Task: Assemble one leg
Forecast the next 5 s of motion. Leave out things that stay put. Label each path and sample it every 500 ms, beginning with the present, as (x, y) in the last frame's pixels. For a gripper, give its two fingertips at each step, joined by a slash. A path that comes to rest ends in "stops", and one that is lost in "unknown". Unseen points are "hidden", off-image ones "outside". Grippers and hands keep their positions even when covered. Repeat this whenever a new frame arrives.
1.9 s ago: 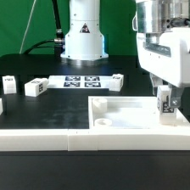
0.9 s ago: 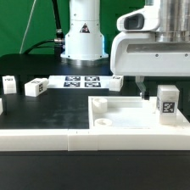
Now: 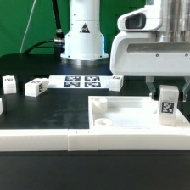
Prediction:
gripper: (160, 100)/(177, 100) (161, 99)/(174, 102) (166, 98)/(172, 103) (165, 96)/(176, 105) (154, 98)/(186, 105) (153, 98)/outside (155, 98)/(185, 100) (161, 99)/(178, 100) (161, 98)/(176, 102) (164, 97)/(171, 103) (165, 97)/(170, 103)

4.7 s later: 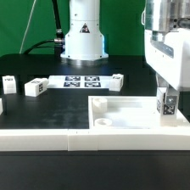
gripper: (164, 97)/(170, 103) (163, 94)/(175, 105) (152, 99)/(184, 108) (152, 100)/(188, 105) (155, 102)/outside (163, 102)/(179, 101) (161, 102)/(177, 103) (159, 100)/(174, 104) (161, 99)/(169, 104) (160, 98)/(172, 106) (154, 97)/(188, 105)

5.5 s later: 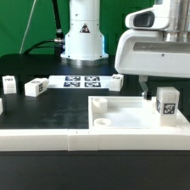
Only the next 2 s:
white table leg with tags: (168, 107) (168, 107) (166, 106) (160, 105) (153, 105)
white square tabletop: (132, 116) (132, 116) (130, 114) (126, 113) (122, 113)
gripper: (153, 99)/outside (150, 101)/(184, 101) (158, 101)/(174, 102) (153, 100)/(170, 103) (142, 98)/(157, 103)

